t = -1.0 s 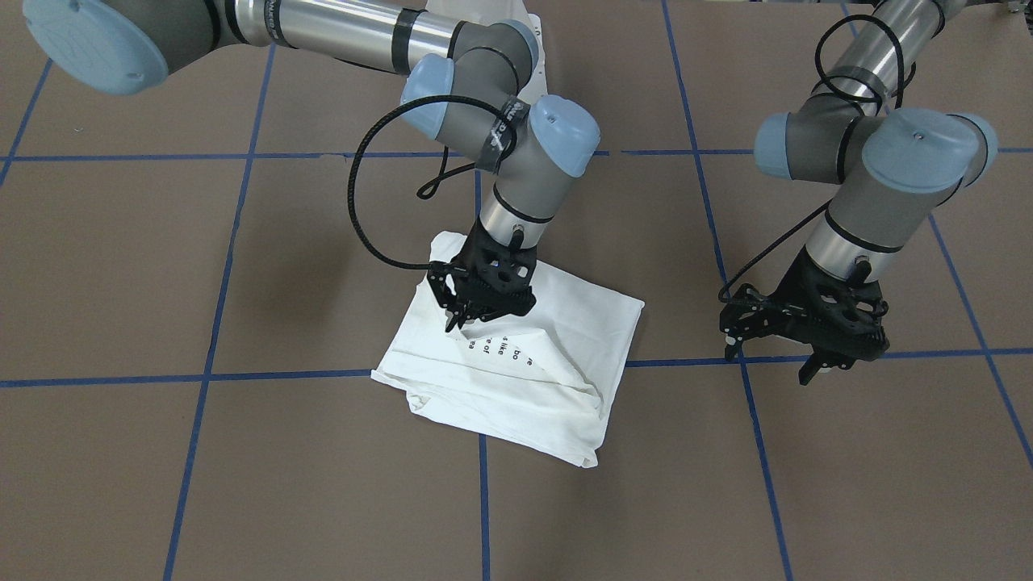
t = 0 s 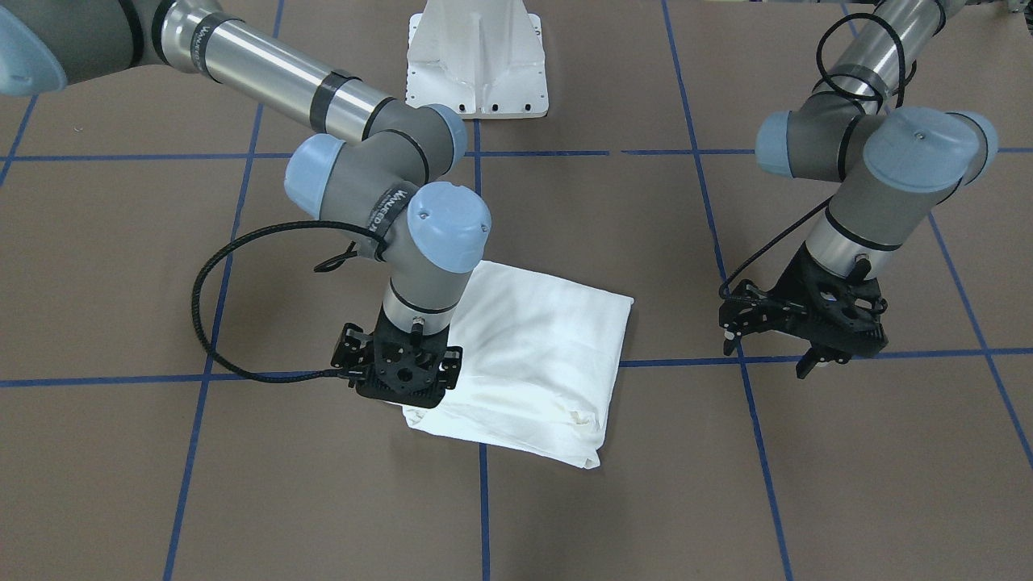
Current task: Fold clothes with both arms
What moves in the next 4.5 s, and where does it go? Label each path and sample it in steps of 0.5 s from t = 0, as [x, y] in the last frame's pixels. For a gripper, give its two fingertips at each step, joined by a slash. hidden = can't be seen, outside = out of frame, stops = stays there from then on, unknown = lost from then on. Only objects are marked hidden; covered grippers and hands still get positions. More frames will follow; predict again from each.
robot's left gripper: [797, 372]/[730, 351] [851, 328]/[783, 306] [1009, 282]/[932, 262] outside/[1024, 218] outside outside outside outside outside outside
robot's right gripper: [419, 395]/[357, 384] [307, 392]/[227, 397] [70, 355]/outside outside outside outside outside outside stops

